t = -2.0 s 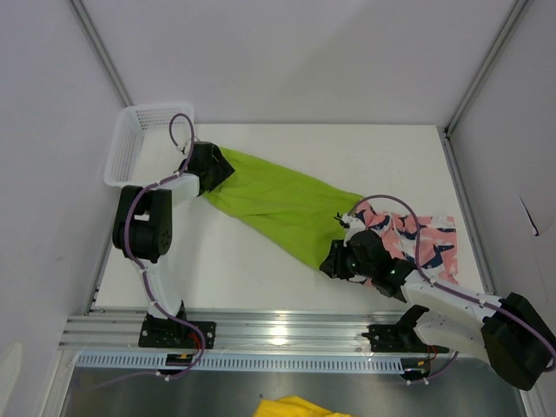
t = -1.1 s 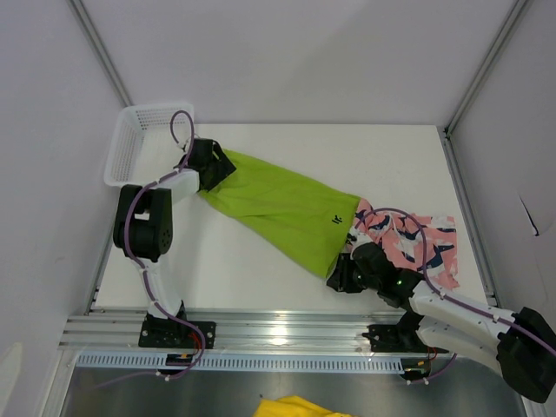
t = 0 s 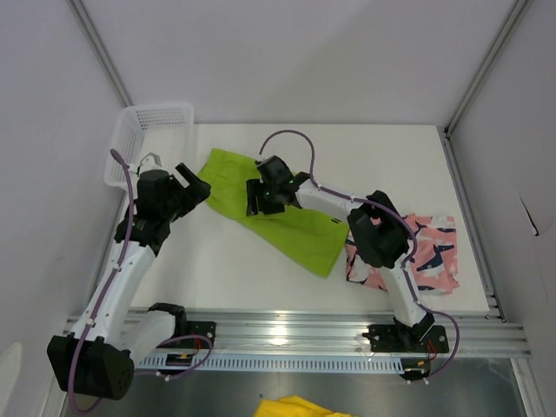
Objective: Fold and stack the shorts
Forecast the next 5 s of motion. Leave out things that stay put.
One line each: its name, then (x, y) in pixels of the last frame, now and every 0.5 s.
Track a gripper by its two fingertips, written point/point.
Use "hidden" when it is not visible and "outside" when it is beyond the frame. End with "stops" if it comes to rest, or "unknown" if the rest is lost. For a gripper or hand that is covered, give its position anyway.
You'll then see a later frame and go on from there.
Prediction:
lime green shorts: (284, 209) (285, 227) (289, 272) (291, 258) (294, 245) (295, 233) stops
pink shark-print shorts: (401, 249) (405, 249) (422, 257) stops
robot's left gripper: (186, 202)/(208, 186) (182, 209)/(204, 192) (184, 233)/(206, 217) (181, 239)/(203, 222) (176, 242)/(198, 224) (183, 246)/(204, 228) (188, 235)/(207, 219) (196, 230)/(213, 216) (209, 230)/(224, 220) (202, 235)/(221, 222) (194, 246)/(212, 229)
robot's right gripper: (248, 215)/(264, 213) (259, 248)/(276, 242) (277, 289)/(294, 277) (246, 276)/(260, 269) (233, 247)/(245, 244) (256, 221)/(270, 219) (236, 220)/(247, 219) (234, 223)/(238, 223) (225, 228)/(229, 229) (228, 226)/(232, 227) (236, 226)/(241, 227)

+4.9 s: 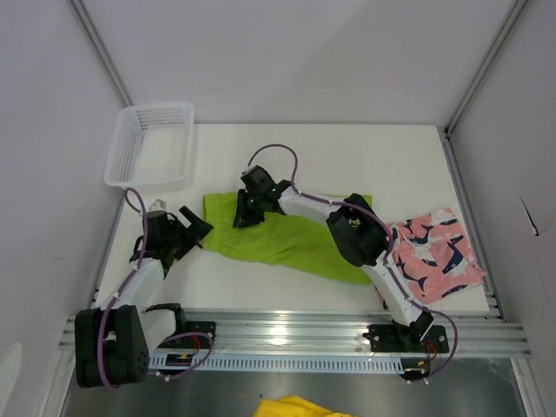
lime green shorts: (292, 234) (292, 234) (293, 234) (290, 234) (287, 234) (285, 233) (283, 232) (282, 230) (277, 243) (277, 250) (280, 250)
robot's left gripper: (192, 244)/(211, 227) (205, 249)/(221, 232) (214, 239)/(225, 222) (216, 232)/(224, 218) (219, 230)/(219, 230) (203, 218)/(204, 218) (210, 210)/(211, 209) (228, 198)/(229, 198) (244, 202)/(246, 202) (251, 213)/(253, 214) (247, 213)/(248, 214)
robot's right gripper: (236, 226)/(240, 227) (237, 227)/(242, 227) (237, 228)/(241, 228) (236, 230)/(240, 230) (238, 234)/(243, 234) (261, 229)/(269, 229) (257, 250)/(261, 252) (250, 253)/(250, 254) (226, 256)/(226, 256) (233, 247)/(233, 247) (268, 221)/(273, 225)

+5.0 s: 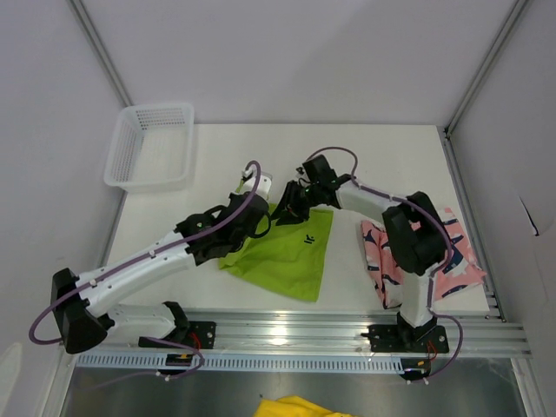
lime green shorts: (280, 250) (281, 245) (281, 246) (291, 250) (304, 253) (307, 255) (307, 255) (300, 255) stops
robot's left gripper: (247, 214)/(248, 215) (265, 219)/(266, 219) (279, 225)/(280, 226) (291, 233)/(292, 234) (306, 240)/(308, 240) (319, 247)/(320, 248) (321, 250)/(323, 250) (312, 254)/(313, 254) (313, 253)/(314, 254) (315, 251)/(316, 251) (317, 250)/(323, 253)
robot's right gripper: (271, 219)/(277, 223) (320, 226)/(327, 230) (327, 230)/(333, 234) (326, 233)/(331, 237) (327, 242)/(327, 242) (326, 241)/(326, 241) (327, 239)/(327, 239) (330, 225)/(330, 225) (333, 233)/(334, 233) stops

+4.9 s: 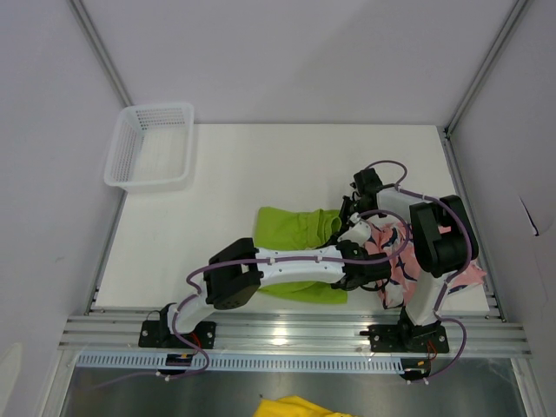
robot's left gripper: (318, 251)/(320, 252) (311, 246)/(337, 258) (299, 235)/(330, 246) (283, 241)/(312, 249) (274, 240)/(303, 247) (272, 241)/(301, 248) (271, 243)/(300, 250) (271, 243)/(300, 250) (271, 244)/(299, 251) (270, 244)/(299, 252) (267, 242)/(295, 248)
robot's right gripper: (331, 235)/(331, 235) (333, 234)/(333, 234) (334, 214)/(346, 222) (321, 223)/(349, 229) (314, 242)/(344, 241) (315, 245)/(344, 244) (319, 248)/(343, 249) (324, 235)/(338, 236) (321, 241)/(350, 243) (318, 240)/(344, 241) (311, 232)/(333, 230)

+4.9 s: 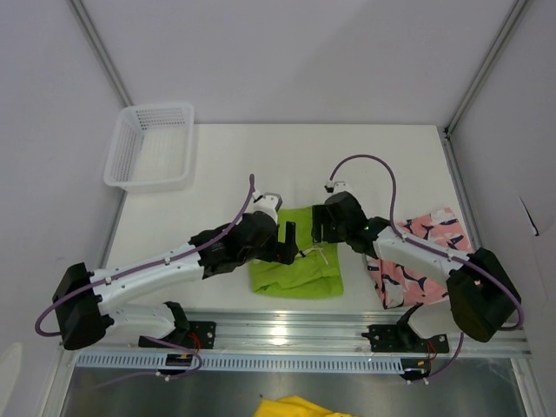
lime green shorts: (296, 253) (296, 253) (293, 252) (292, 253) (292, 254) (294, 248) (263, 235) (271, 272) (274, 283) (278, 279) (284, 272)
robot's left gripper: (267, 243)/(296, 249) (255, 243)/(282, 248) (261, 268)/(279, 274) (267, 288)/(281, 292) (275, 296)/(288, 301) (259, 283)/(275, 288) (234, 272)/(253, 274) (231, 268)/(253, 269) (225, 274)/(251, 271) (218, 287)/(245, 282) (222, 277)/(248, 271)
robot's right gripper: (313, 233)/(333, 231) (302, 227)/(330, 229) (301, 268)/(322, 289) (301, 281)/(321, 302) (298, 280)/(312, 296) (318, 276)/(318, 276) (266, 265)/(266, 265) (299, 263)/(318, 265) (302, 262)/(324, 262) (307, 264)/(308, 264) (320, 253)/(321, 253)

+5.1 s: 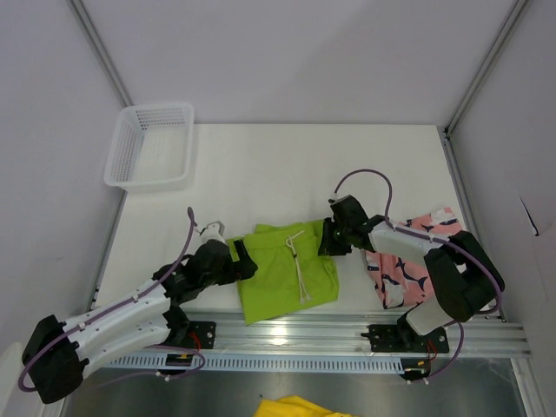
lime green shorts: (286, 270) (286, 270) (286, 270) (286, 270) (286, 270) (291, 266) (305, 261) (319, 259) (361, 245) (412, 247) (424, 255)
robot's left gripper: (229, 272)/(255, 266) (228, 270)/(253, 264) (238, 266)/(256, 260) (243, 266)/(251, 264) (247, 266)/(247, 266) (251, 262)/(251, 262) (268, 254)/(268, 254) (287, 253)/(287, 253) (341, 232)/(341, 232) (386, 239)/(386, 239) (398, 253)/(398, 253)
robot's right gripper: (319, 253)/(323, 253) (318, 251)/(325, 251) (316, 249)/(323, 249) (313, 250)/(327, 251) (317, 248)/(327, 249) (324, 242)/(324, 242) (327, 240)/(327, 240) (321, 236)/(321, 236) (368, 215)/(368, 215) (427, 223)/(427, 223) (431, 226)/(431, 226)

